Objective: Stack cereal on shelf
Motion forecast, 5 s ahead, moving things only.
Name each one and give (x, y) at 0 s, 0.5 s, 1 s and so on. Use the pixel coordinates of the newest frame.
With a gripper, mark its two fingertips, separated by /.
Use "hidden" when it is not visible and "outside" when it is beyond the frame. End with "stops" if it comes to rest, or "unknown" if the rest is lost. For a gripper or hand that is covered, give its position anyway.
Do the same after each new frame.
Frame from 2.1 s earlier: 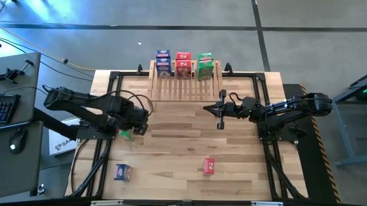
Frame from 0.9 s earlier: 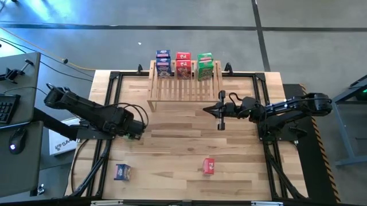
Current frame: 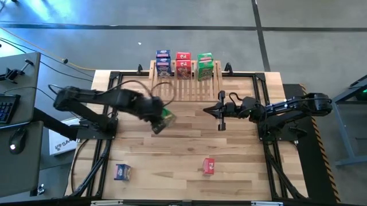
green cereal box: (167, 118) (182, 120) (182, 126) (180, 130) (179, 130) (179, 130) (179, 130) (180, 129) (192, 104) (203, 84) (205, 79)
robot's left gripper: (157, 117)/(161, 122) (176, 121)/(177, 128) (179, 124)/(179, 131) (179, 124)/(179, 132) (174, 123)/(174, 127) (164, 117)/(164, 118) (160, 118)/(160, 118) (159, 115)/(159, 116) (159, 113)/(159, 114) stops
robot's right gripper: (204, 110)/(204, 110) (204, 110)/(204, 110) (204, 110)/(204, 110) (204, 111)/(204, 111) (197, 118)/(197, 111) (182, 133)/(183, 121) (178, 134)/(179, 124) (179, 134)/(180, 129) (194, 109)/(193, 103) (206, 83)/(206, 77) (206, 80)/(206, 75)

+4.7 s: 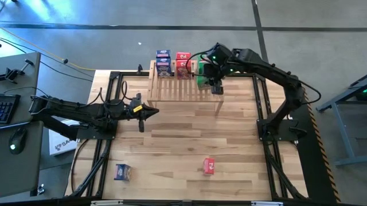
red cereal box: (209, 167) (209, 167) (209, 167) (209, 167) (209, 167) (209, 167) (209, 167) hidden hidden (202, 155) (190, 122)
robot's left gripper: (159, 111)/(159, 111) (159, 110)/(159, 111) (159, 110)/(159, 111) (159, 109)/(159, 109) (165, 112)/(165, 112) (167, 104)/(167, 104) (166, 99)/(166, 99) stops
robot's right gripper: (205, 82)/(205, 77) (207, 81)/(207, 74) (206, 77)/(207, 68) (216, 77)/(217, 71) (210, 101)/(210, 101) (211, 133)/(211, 133) (208, 159)/(217, 155) (202, 168)/(215, 167) (205, 168)/(215, 168) (203, 162)/(209, 160) (193, 128)/(197, 123)

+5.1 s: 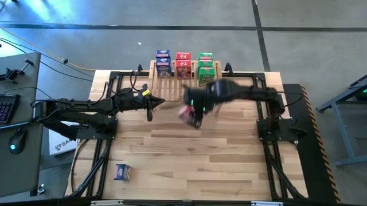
red cereal box: (186, 113) (185, 95) (184, 84) (184, 83) (182, 81) stops
robot's left gripper: (165, 101)/(165, 101) (165, 100)/(165, 100) (165, 101)/(165, 101) (165, 101)/(165, 102) (165, 102)/(165, 102) (165, 101)/(165, 101) (165, 90)/(165, 91) (169, 86)/(170, 86) (171, 84)/(171, 84) (175, 82)/(175, 82) (174, 79)/(174, 80)
robot's right gripper: (192, 119)/(195, 113) (193, 87)/(193, 81) (194, 88)/(194, 81) (193, 87)/(193, 80) (189, 82)/(190, 71) (190, 82)/(191, 77) (177, 94)/(177, 94) (180, 90)/(180, 90) (182, 86)/(182, 86) stops

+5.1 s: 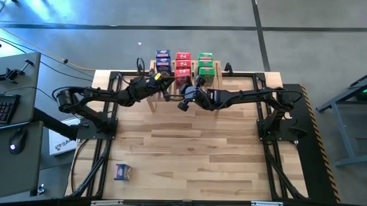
robot's left gripper: (174, 79)/(175, 79) (175, 78)/(175, 78) (170, 81)/(170, 81) (171, 93)/(171, 93) (175, 95)/(175, 95) (169, 106)/(171, 108) (154, 121)/(158, 124) (140, 138)/(148, 144) (126, 160)/(139, 163) (116, 171)/(130, 172) (114, 172)/(127, 174)
robot's right gripper: (182, 87)/(182, 87) (181, 86)/(181, 86) (178, 94)/(178, 94) (185, 108)/(185, 108) (195, 107)/(195, 107) (196, 108)/(196, 108) (195, 112)/(195, 112) (195, 116)/(195, 116) stops

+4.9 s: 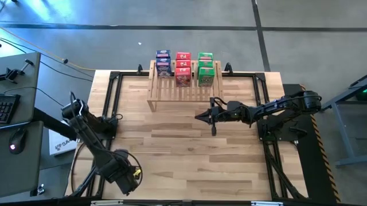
blue cereal box: hidden hidden (134, 142) (145, 118) (157, 88) (164, 80) (164, 78) stops
robot's left gripper: (114, 171)/(127, 173) (115, 172)/(126, 174) (122, 160)/(128, 162) (137, 118)/(141, 122) (149, 84)/(151, 89) (157, 77)/(158, 83) (159, 73)/(160, 82) (155, 66)/(158, 75) (146, 76)/(147, 76) (155, 73)/(155, 73) (154, 82)/(154, 82)

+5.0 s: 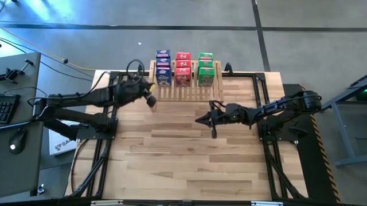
robot's left gripper: (154, 82)/(154, 82) (159, 103)/(159, 103) (154, 107)/(154, 107) (149, 106)/(149, 106) (146, 103)/(146, 103) (143, 101)/(143, 101) stops
robot's right gripper: (195, 120)/(195, 120) (200, 126)/(200, 126) (217, 118)/(217, 118) (226, 112)/(226, 112) (231, 107)/(231, 107) (232, 102)/(232, 102) (234, 97)/(234, 97) stops

